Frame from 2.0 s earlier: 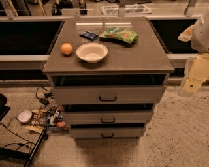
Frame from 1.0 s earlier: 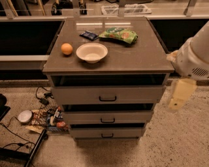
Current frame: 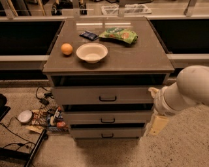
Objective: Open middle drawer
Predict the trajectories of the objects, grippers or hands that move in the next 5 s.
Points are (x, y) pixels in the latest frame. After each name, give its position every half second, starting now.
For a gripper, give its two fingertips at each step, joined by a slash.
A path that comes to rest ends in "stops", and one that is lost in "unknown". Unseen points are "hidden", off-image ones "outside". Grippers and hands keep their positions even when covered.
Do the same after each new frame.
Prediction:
robot gripper: (149, 89)/(152, 134) (144, 95)/(146, 137) (137, 99)/(140, 141) (129, 105)/(132, 144) (125, 108)/(127, 143) (125, 109)/(126, 143) (123, 110)/(125, 143) (123, 110)/(124, 141) (121, 108)/(123, 139) (121, 110)/(121, 137) (120, 111)/(120, 134)

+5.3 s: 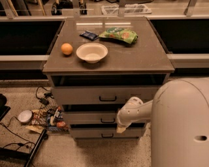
grey drawer with black handle: (107, 116) (108, 117) (108, 119) (108, 119) (108, 119) (108, 119) (108, 119) (108, 119) (108, 121) (108, 126) (108, 127)
robot gripper: (119, 113)/(119, 132) (119, 115)/(120, 130) (119, 118)/(120, 127) (119, 118)/(120, 127) (119, 117)/(121, 129) (120, 113)/(121, 140) (120, 113)/(121, 140) (120, 114)/(121, 134) (121, 121)/(123, 129) (123, 128)/(125, 135) (124, 129)/(125, 136)

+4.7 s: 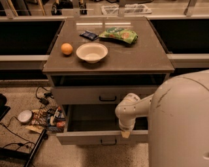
grey drawer with black handle: (108, 128) (108, 127) (108, 127) (108, 127) (108, 127) (108, 128) (108, 131) (108, 133) stops
robot gripper: (124, 130)/(125, 137) (124, 129)/(125, 136) (123, 128)/(124, 138) (123, 125)/(124, 145) (122, 122)/(124, 151) (123, 126)/(124, 156) (124, 141)/(125, 156) (124, 146)/(126, 155) (124, 143)/(125, 158) (123, 138)/(123, 162) (122, 132)/(121, 166)

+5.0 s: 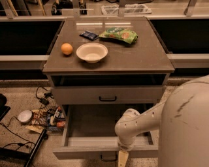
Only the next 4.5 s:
grey drawer with black handle: (108, 134) (108, 134) (108, 134) (109, 138) stops
robot gripper: (122, 132)/(121, 166) (124, 136)/(123, 166) (126, 148)/(126, 166) (127, 160)/(128, 166) (127, 160)/(128, 166) (127, 154)/(127, 166) (126, 150)/(126, 166) (128, 147)/(128, 166) (136, 137)/(135, 166) (150, 112)/(149, 150)

